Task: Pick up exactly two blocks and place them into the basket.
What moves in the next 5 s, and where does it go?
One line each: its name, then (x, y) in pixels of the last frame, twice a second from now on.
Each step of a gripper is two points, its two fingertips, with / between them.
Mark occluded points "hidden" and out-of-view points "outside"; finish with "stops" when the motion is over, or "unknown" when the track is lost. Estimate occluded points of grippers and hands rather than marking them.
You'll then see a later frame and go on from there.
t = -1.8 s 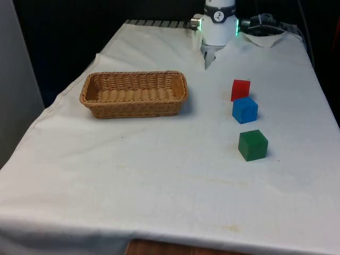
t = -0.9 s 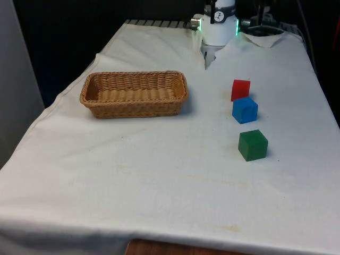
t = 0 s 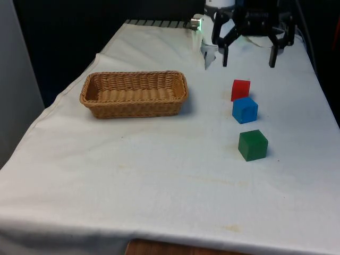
green block: (253, 145) (253, 145) (253, 145) (253, 145) (253, 145) (254, 145) (255, 145) (255, 135) (253, 115) (250, 100) (243, 86)
black robot gripper: (225, 66)/(272, 67) (234, 93)/(279, 94) (239, 118)/(282, 117) (240, 138)/(280, 135) (240, 143)/(278, 140) (242, 146)/(275, 143) (245, 149)/(271, 146) (245, 141)/(269, 139) (242, 121)/(267, 119) (238, 105)/(264, 105) (230, 91)/(257, 91)

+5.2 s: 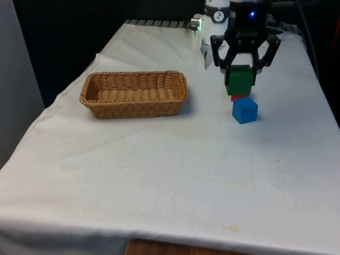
green block: (239, 80) (240, 78) (233, 73) (211, 72) (190, 70) (170, 70) (152, 72) (141, 79) (135, 87) (135, 90) (135, 91)
black robot gripper: (226, 85)/(253, 85) (227, 83)/(254, 82) (220, 78)/(246, 76) (199, 76)/(224, 75) (179, 75)/(202, 74) (158, 74)/(181, 74) (141, 76)/(162, 76) (130, 82)/(151, 83) (125, 87)/(147, 88) (124, 84)/(150, 85) (124, 77)/(154, 77)

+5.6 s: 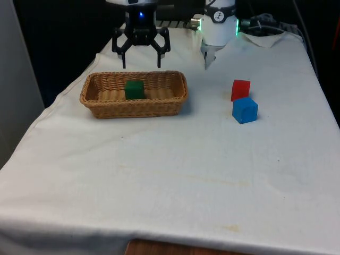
black robot gripper: (124, 68)/(159, 67) (126, 64)/(161, 64) (131, 62)/(166, 64) (144, 60)/(180, 62) (166, 60)/(202, 61) (189, 60)/(224, 60) (210, 69)/(245, 68) (229, 79)/(262, 77) (232, 90)/(264, 87) (242, 101)/(272, 96) (237, 113)/(266, 108)

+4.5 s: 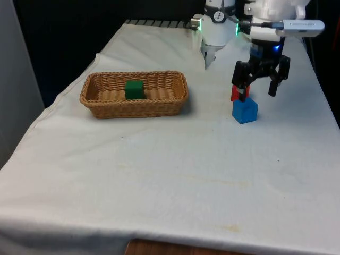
blue block: (245, 110) (245, 110) (245, 110) (245, 110) (245, 110) (243, 111) (244, 106) (246, 97) (249, 88) (244, 84) (229, 82)
black robot gripper: (242, 101)/(272, 96) (237, 113)/(266, 108) (230, 117)/(258, 110) (229, 117)/(257, 110) (229, 114)/(257, 107) (232, 113)/(253, 104) (235, 107)/(253, 99) (237, 98)/(256, 90) (239, 88)/(259, 81) (233, 85)/(254, 79) (218, 83)/(240, 79)

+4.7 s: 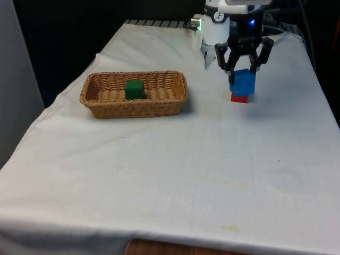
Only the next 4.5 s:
blue block: (242, 82) (221, 82) (200, 81) (181, 80) (162, 80) (154, 84) (152, 89) stops
black robot gripper: (231, 83)/(252, 79) (210, 83)/(231, 80) (188, 82)/(210, 80) (170, 81)/(191, 80) (152, 81)/(173, 81) (144, 85)/(164, 85) (140, 87)/(167, 87) (141, 84)/(174, 84) (150, 77)/(185, 77) (163, 66)/(199, 67)

